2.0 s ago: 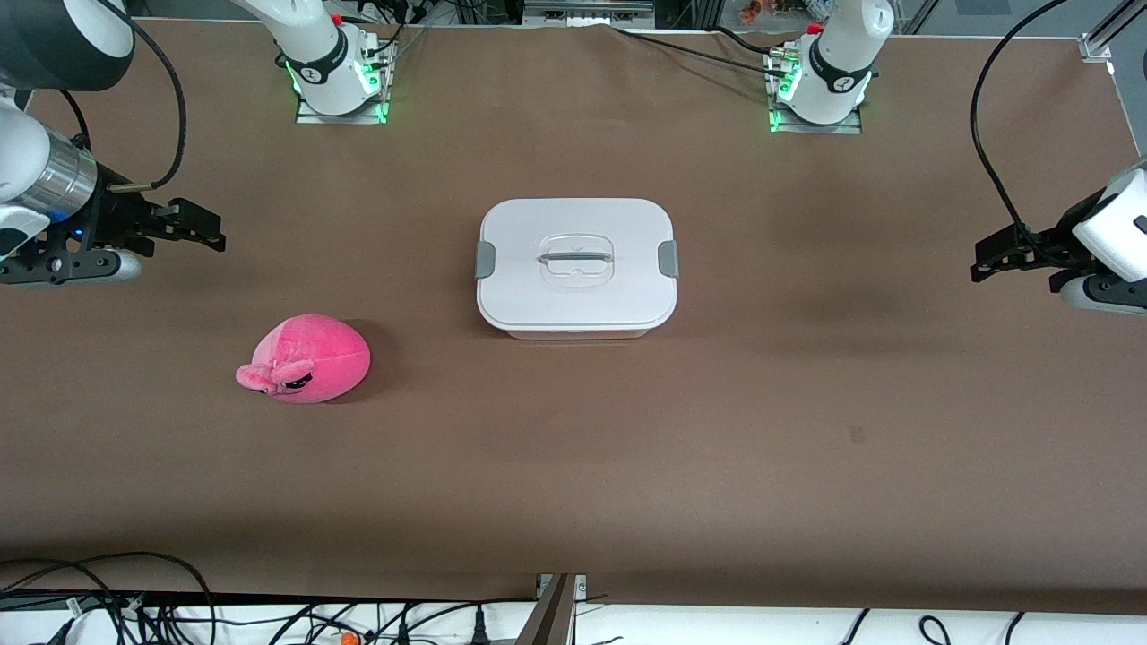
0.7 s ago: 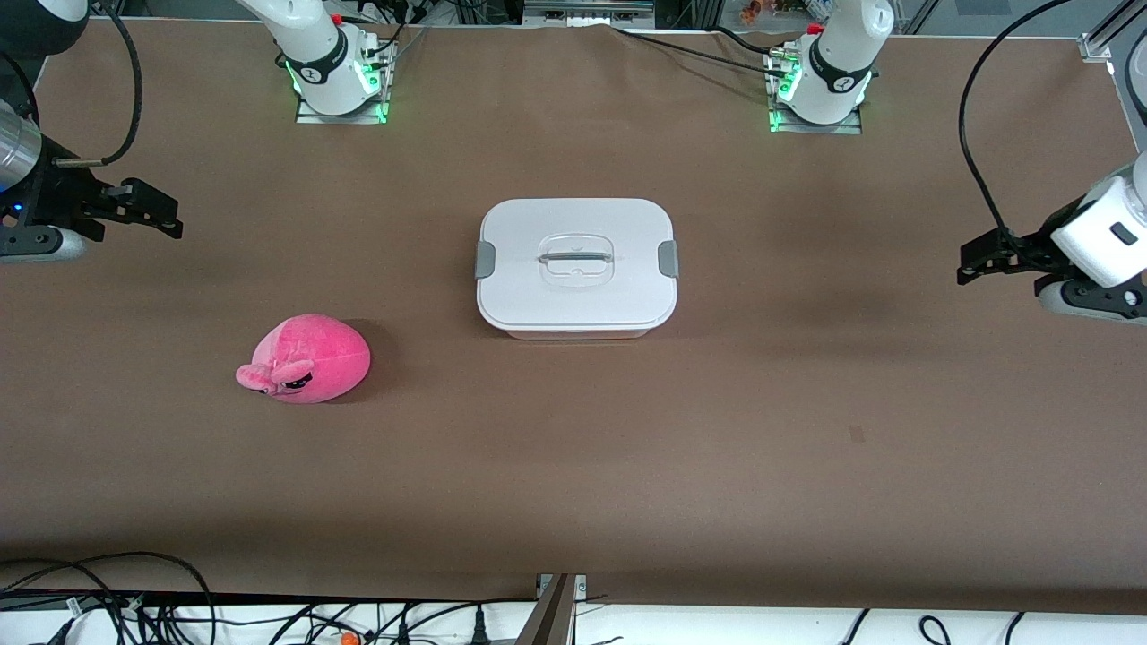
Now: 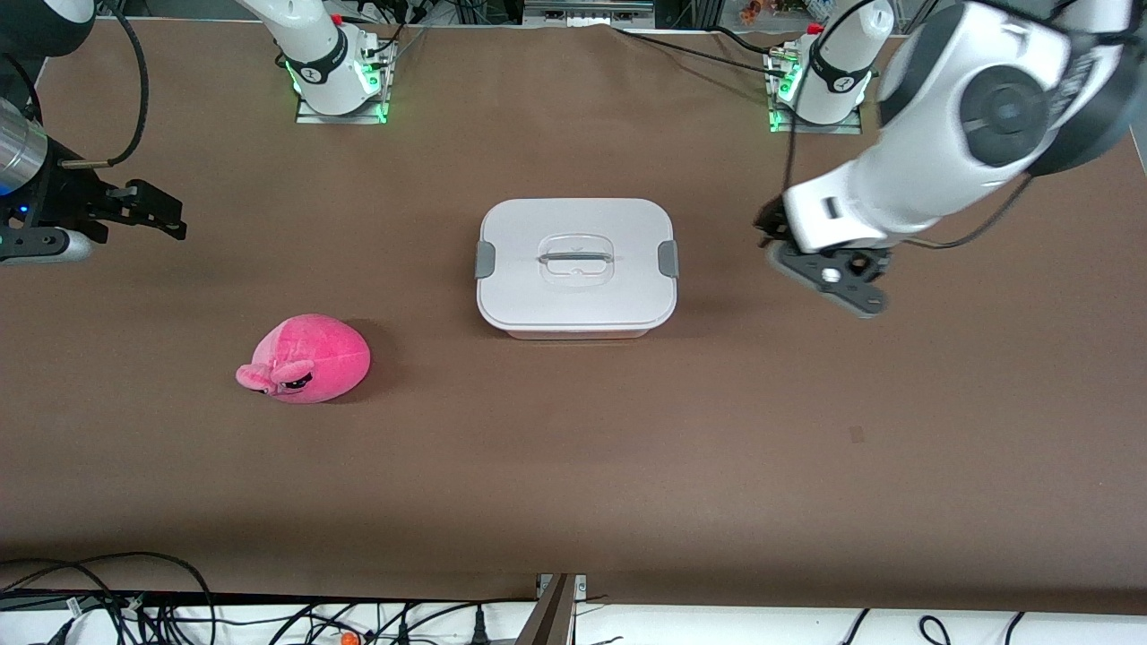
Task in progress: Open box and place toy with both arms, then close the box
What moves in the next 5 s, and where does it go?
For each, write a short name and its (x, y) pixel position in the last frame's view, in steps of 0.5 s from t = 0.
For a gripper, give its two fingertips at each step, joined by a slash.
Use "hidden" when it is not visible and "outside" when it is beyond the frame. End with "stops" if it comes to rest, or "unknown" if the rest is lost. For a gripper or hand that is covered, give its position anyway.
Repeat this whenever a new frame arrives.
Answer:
white box lid with grey clips: (577, 265) (577, 265) (577, 265) (577, 265) (577, 264) (592, 265) (623, 270) (654, 274) (776, 297) (904, 322) (997, 326)
robot's left gripper: (763, 241)/(821, 275) (627, 215)/(661, 264) (591, 214)/(605, 264) (579, 218)/(583, 264) (573, 219)/(580, 258) (576, 241)/(576, 246) (575, 248)/(575, 251) (610, 251)/(610, 255) (781, 290)/(782, 294) (916, 312)/(918, 317) (1012, 317)/(1014, 322)

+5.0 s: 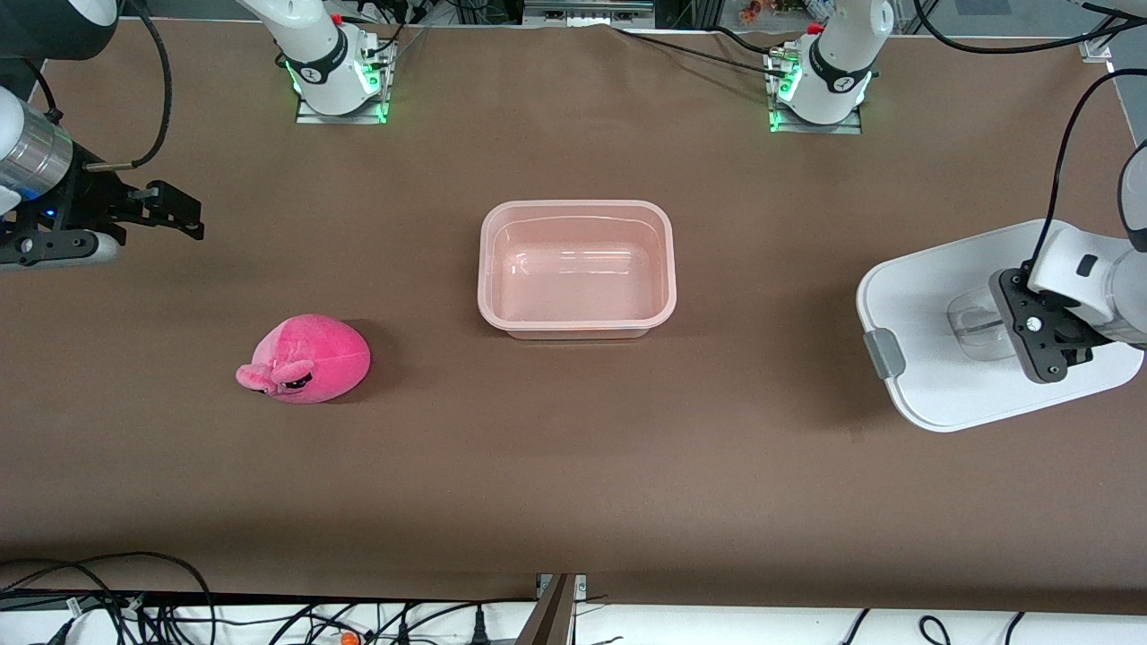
white box lid with grey clips: (1000, 326) (993, 326) (991, 326) (989, 326) (987, 326) (986, 326) (985, 326) (984, 326) (984, 326) stops
pink plush toy: (306, 358) (306, 358) (306, 358) (306, 358) (307, 359) (308, 363) (307, 361) (305, 358) (350, 334) (460, 247) (519, 238)
robot's left gripper: (1013, 317)/(1015, 322) (1007, 317)/(1008, 322) (1005, 318)/(1007, 322) (1003, 318)/(1004, 322) (1001, 318)/(1003, 322) (999, 318)/(1000, 322) stops
robot's right gripper: (126, 238)/(198, 233) (133, 217)/(203, 213) (149, 302)/(214, 300) (191, 353)/(252, 344) (242, 362)/(296, 353) (266, 358)/(306, 350) (281, 359)/(285, 358) (266, 365)/(270, 364) (318, 330)/(321, 328) (456, 229)/(459, 226) (534, 210)/(536, 208)

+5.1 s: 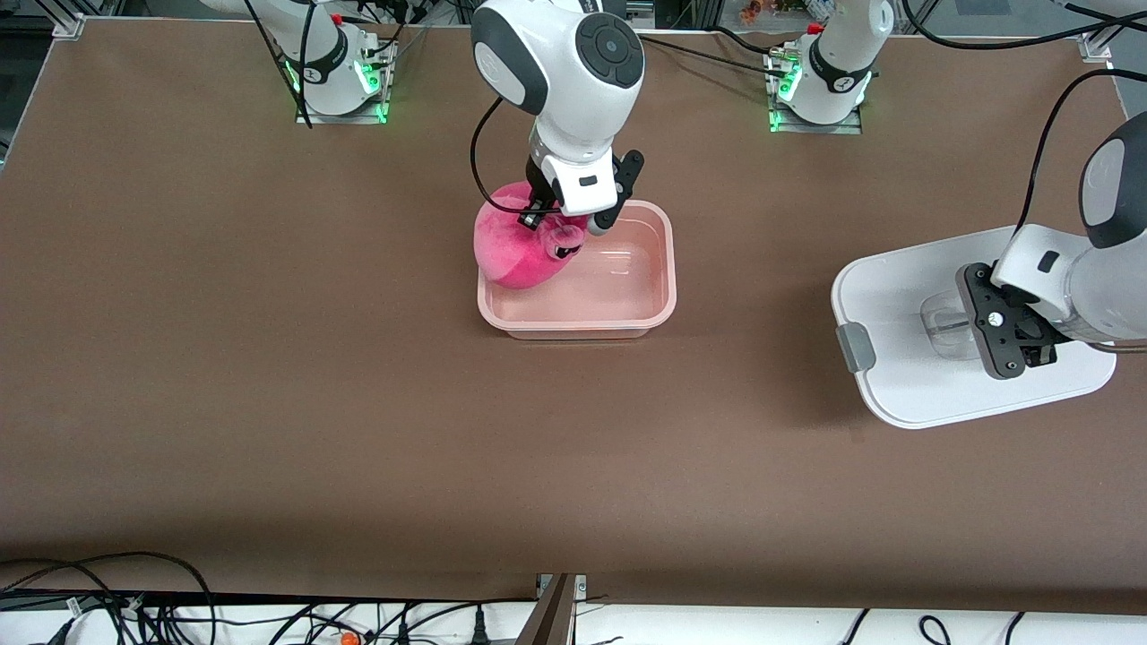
white box lid with grey clips: (973, 326) (973, 326) (973, 326) (973, 326) (933, 322) (799, 301) (678, 279) (625, 272) (577, 265) stops
pink plush toy: (529, 237) (533, 258) (542, 273) (554, 278) (563, 281) (565, 281) (565, 281) hidden hidden hidden hidden
robot's left gripper: (985, 318)/(987, 322) (985, 318)/(987, 322) (985, 318)/(987, 322) (985, 318)/(987, 322) (973, 318)/(974, 323) (817, 300)/(817, 304) (634, 254)/(634, 259) (588, 250)/(588, 254) (576, 249)/(576, 253) (576, 254)/(576, 258) (580, 257)/(581, 270)
robot's right gripper: (534, 217)/(535, 215) (536, 236)/(538, 233) (551, 265)/(552, 262) (569, 291)/(578, 274) (503, 345)/(550, 314) (298, 345)/(368, 327) (153, 263)/(223, 263) (147, 256)/(217, 256) (137, 252)/(210, 251) (137, 249)/(209, 249) (145, 239)/(216, 237)

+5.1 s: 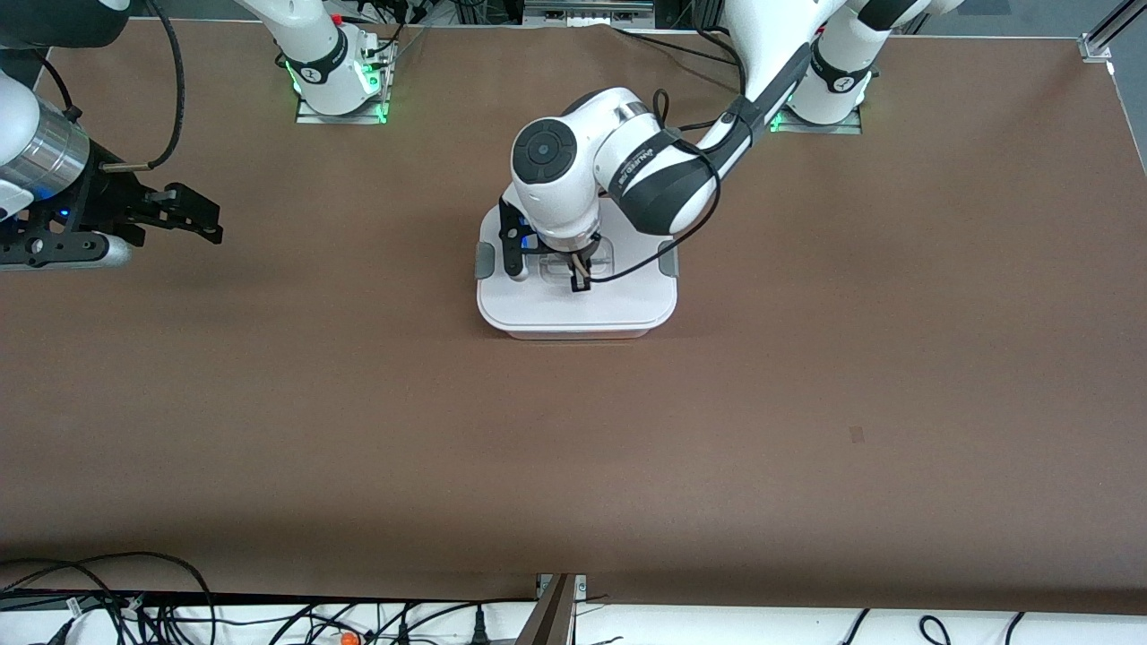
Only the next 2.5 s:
robot's left gripper: (583, 257)/(585, 276) (645, 284)/(665, 336) (775, 351)/(819, 400) (898, 370)/(965, 410) (988, 307)/(1066, 330) (996, 285)/(1071, 295)
robot's right gripper: (145, 239)/(216, 237) (142, 239)/(213, 238) (142, 258)/(211, 258) (136, 217)/(206, 218) (133, 216)/(205, 216) (164, 205)/(235, 201)

